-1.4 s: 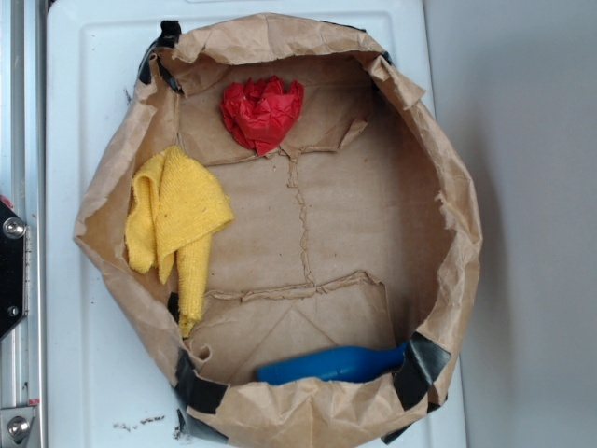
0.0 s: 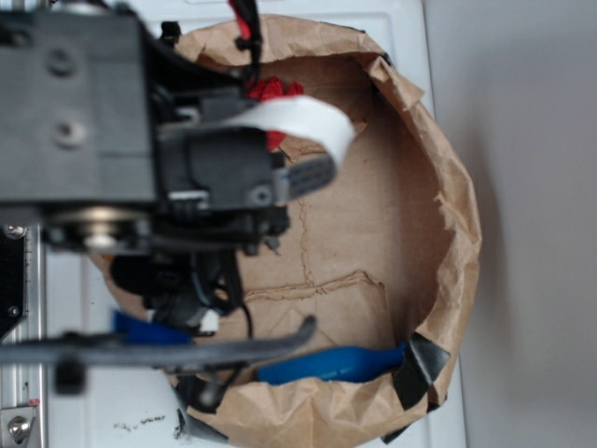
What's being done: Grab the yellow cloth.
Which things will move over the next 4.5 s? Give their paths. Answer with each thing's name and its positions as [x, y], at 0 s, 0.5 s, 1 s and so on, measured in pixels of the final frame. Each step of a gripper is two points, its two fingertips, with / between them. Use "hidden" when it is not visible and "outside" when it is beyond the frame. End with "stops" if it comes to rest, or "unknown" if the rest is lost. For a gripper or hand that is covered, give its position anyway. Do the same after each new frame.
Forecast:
red crumpled paper: [261, 113] [261, 113] [261, 113] [264, 111] [271, 109] [276, 96] stops
black robot gripper: [191, 117]/[194, 280] [178, 117]/[181, 280] [164, 117]/[168, 280] [195, 119]/[196, 264] [247, 119]/[244, 245] [246, 121]/[234, 246] [185, 110]/[190, 238] [182, 123]/[185, 251] [183, 131]/[184, 250] [179, 140]/[181, 233]

